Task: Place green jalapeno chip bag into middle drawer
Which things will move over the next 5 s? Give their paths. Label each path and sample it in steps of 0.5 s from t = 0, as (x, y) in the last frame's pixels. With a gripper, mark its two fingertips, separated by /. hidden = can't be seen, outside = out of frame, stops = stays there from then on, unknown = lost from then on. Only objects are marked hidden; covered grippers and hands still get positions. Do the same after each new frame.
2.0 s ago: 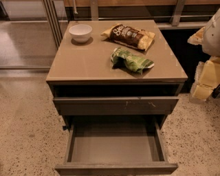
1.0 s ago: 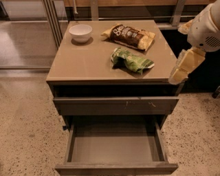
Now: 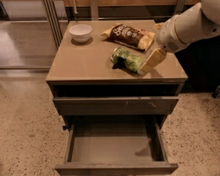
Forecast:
green jalapeno chip bag: (131, 61) (131, 61) (131, 61) (130, 61) (129, 60) (128, 60) (128, 62) (125, 66) (125, 70) (126, 84) (127, 99)
robot gripper: (155, 26)/(140, 73) (147, 31)/(135, 76) (142, 37)/(132, 78) (139, 43)/(131, 78) (137, 49)/(132, 71) (135, 56)/(133, 65) (135, 58)/(134, 63) (134, 58)/(133, 64) (134, 61)/(134, 67) (137, 75)/(137, 81) (139, 88)/(140, 94)

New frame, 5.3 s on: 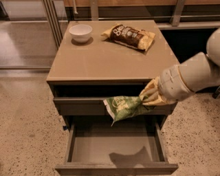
green jalapeno chip bag: (128, 108) (129, 120) (130, 124) (129, 126) (122, 135) (117, 139) (116, 141) (118, 141) (121, 139) (120, 139) (120, 138)
robot gripper: (141, 97)/(142, 103) (140, 111)/(142, 117) (140, 116)/(142, 122) (140, 119)/(141, 124) (133, 130)/(134, 135) (127, 135)/(128, 140) (125, 137)/(125, 142) (126, 137)/(128, 142) (130, 136)/(131, 141) (127, 134)/(129, 139) (127, 134)/(129, 139)

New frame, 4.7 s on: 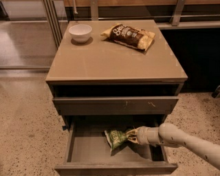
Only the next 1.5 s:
robot gripper: (126, 134)/(128, 139) (127, 134)/(128, 139) (127, 134)/(128, 139) (128, 125)/(130, 149)

